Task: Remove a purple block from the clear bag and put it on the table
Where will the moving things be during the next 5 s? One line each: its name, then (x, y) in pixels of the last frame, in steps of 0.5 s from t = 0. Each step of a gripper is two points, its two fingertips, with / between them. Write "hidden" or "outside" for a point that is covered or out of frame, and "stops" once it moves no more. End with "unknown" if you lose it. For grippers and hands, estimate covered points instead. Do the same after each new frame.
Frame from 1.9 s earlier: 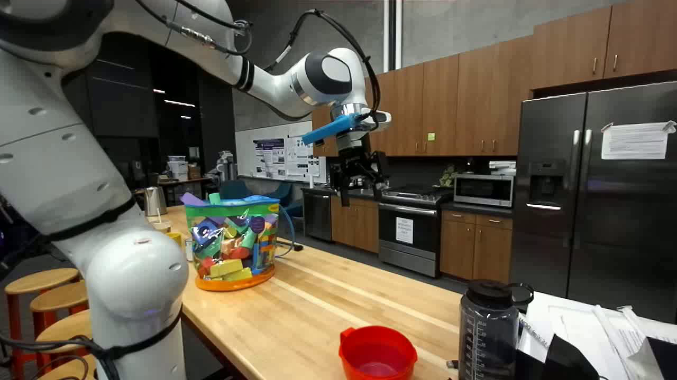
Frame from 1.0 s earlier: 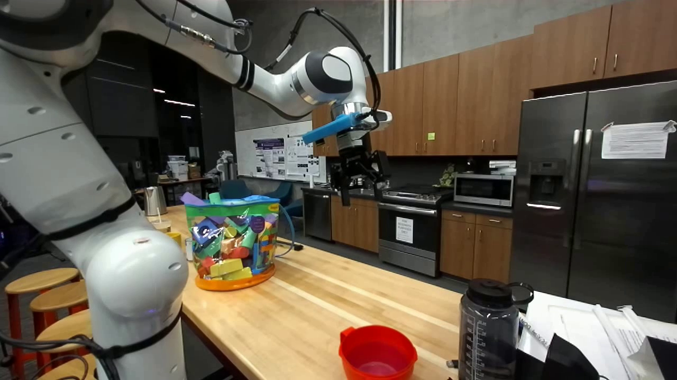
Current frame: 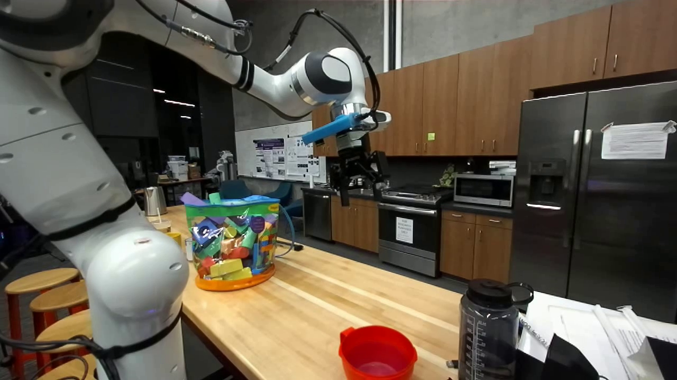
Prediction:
gripper: (378, 204)/(347, 208) (358, 202)/(328, 206) (323, 198)/(292, 205) (284, 200)/(252, 207) (283, 201)/(251, 208) (258, 199)/(228, 206) (231, 179)/(203, 188) (228, 175)/(202, 181) (226, 178)/(199, 184) (227, 182)/(201, 188) (224, 183)/(198, 189)

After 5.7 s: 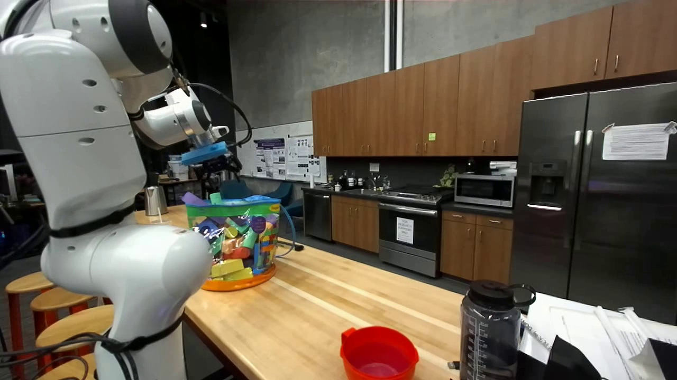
gripper: (239, 182)/(216, 189) (252, 186)/(230, 194) (250, 193)/(227, 202) (238, 200)/(213, 207) (234, 198)/(210, 204) (234, 194)/(210, 200) (237, 195)/(213, 201) (237, 197)/(213, 203) (244, 203)/(221, 209) (244, 211)/(233, 214) (243, 208)/(233, 211)

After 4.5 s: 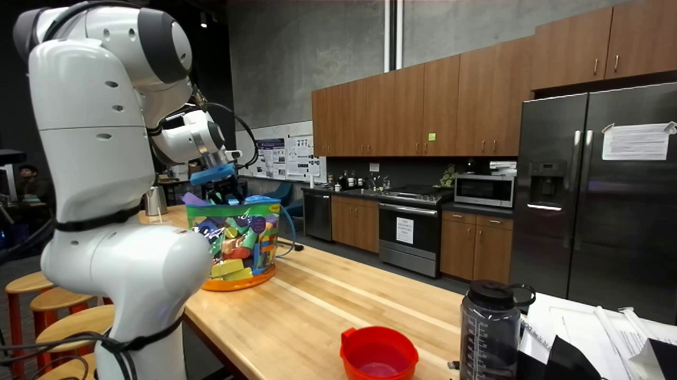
purple arch block: hidden (235, 210) (235, 193) (247, 173) (275, 166) (311, 170) (306, 198) (294, 225) (288, 243) (287, 255) (288, 262)
gripper: (245, 211)/(233, 214) (243, 209)/(233, 212) (239, 190)/(230, 193) (247, 167)/(238, 170) (283, 157)/(274, 160) (316, 166)/(308, 167) (315, 198)/(307, 198) (298, 224)/(290, 224) (294, 244)/(286, 242) (291, 251)/(282, 249) (293, 256)/(283, 255)

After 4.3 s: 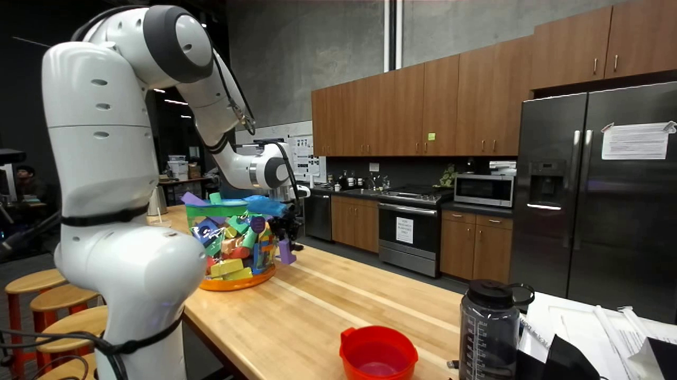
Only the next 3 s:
purple arch block: (287, 252) (288, 260) (289, 267) (290, 275) (291, 282) stops
gripper: (293, 250)/(284, 248) (291, 253)/(282, 252) (295, 263)/(285, 262) (296, 273)/(286, 272) (301, 278)/(286, 276) (302, 267)/(280, 265) unknown

